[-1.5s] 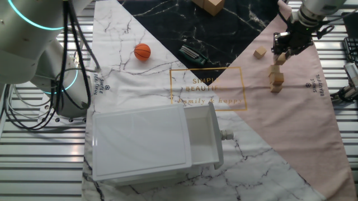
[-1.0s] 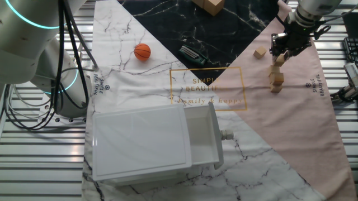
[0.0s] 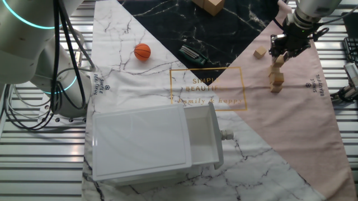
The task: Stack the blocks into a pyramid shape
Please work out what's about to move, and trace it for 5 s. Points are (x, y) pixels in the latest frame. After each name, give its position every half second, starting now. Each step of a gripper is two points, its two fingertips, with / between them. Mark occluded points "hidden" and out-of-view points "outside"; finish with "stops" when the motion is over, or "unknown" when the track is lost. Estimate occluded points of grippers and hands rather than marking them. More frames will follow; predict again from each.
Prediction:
small wooden cube: (278, 61) (278, 62) (279, 63) (279, 64) (279, 65) (279, 66) (279, 67) stops
gripper: (274, 62)/(282, 62) (275, 63)/(282, 63) (275, 63)/(282, 63) (275, 64)/(282, 64) (275, 65)/(282, 65) (275, 66)/(282, 66) (275, 67)/(282, 67) stops

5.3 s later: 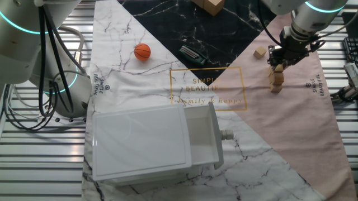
gripper: (274, 70)/(281, 69) (274, 70)/(281, 70) (273, 71)/(281, 70) (274, 71)/(281, 70) (274, 71)/(281, 71) (274, 71)/(281, 71) (274, 71)/(281, 71) (273, 71)/(282, 71) (272, 71)/(283, 70) (270, 70)/(286, 69) (269, 63)/(292, 64)

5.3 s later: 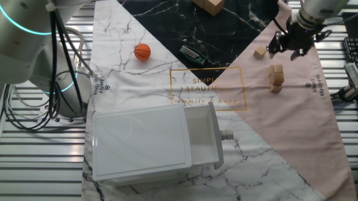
gripper: (271, 57)/(290, 59) (269, 42)/(285, 48) (264, 39)/(278, 48) (259, 45)/(267, 53) (259, 42)/(270, 53) (258, 46)/(266, 53) (258, 47)/(265, 54) (258, 48)/(265, 55) (257, 50)/(264, 57) stops

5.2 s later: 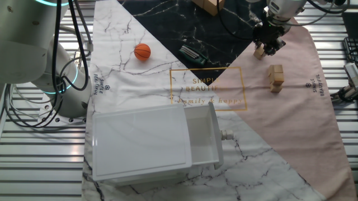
small wooden cube: (260, 53) (260, 53) (260, 53) (261, 52) (265, 47) (268, 46) (275, 46) (278, 49) (281, 52) (283, 57) (284, 61)
gripper: (257, 51)/(263, 57) (257, 51)/(263, 57) (257, 51)/(263, 57) (258, 51)/(264, 57) (263, 47)/(268, 51) (267, 44)/(272, 48) (272, 45)/(278, 49) (277, 49)/(282, 53) (279, 51)/(285, 56) (281, 55)/(285, 61) (283, 60)/(287, 65)

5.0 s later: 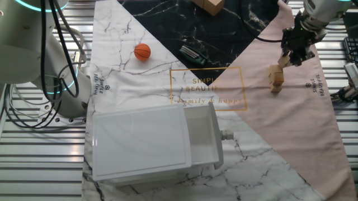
small wooden cube: (284, 61) (284, 61) (284, 61) (284, 61) (284, 61) (284, 61) (284, 61) (284, 61) (285, 62) (287, 64) (290, 67)
gripper: (283, 60)/(287, 65) (284, 60)/(287, 66) (284, 59)/(287, 65) (284, 59)/(287, 65) (284, 59)/(287, 66) (284, 60)/(286, 66) (285, 59)/(287, 65) (285, 59)/(286, 65) (285, 59)/(286, 66) (288, 61)/(290, 67) (293, 67)/(295, 73)

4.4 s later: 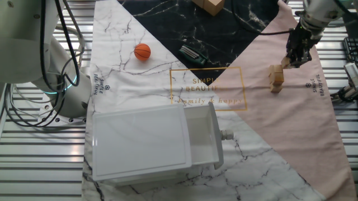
small wooden cube: (286, 63) (290, 66) (293, 70) (291, 67) (284, 61) (284, 60) (284, 60) (284, 61) (285, 62) (285, 64) (283, 67)
gripper: (288, 61)/(289, 67) (291, 65)/(293, 71) (295, 68)/(297, 74) (291, 64)/(293, 70) (284, 58)/(286, 64) (285, 58)/(287, 64) (285, 58)/(287, 64) (284, 58)/(286, 64) (286, 60)/(288, 66) (285, 63)/(287, 69) (285, 65)/(286, 71)

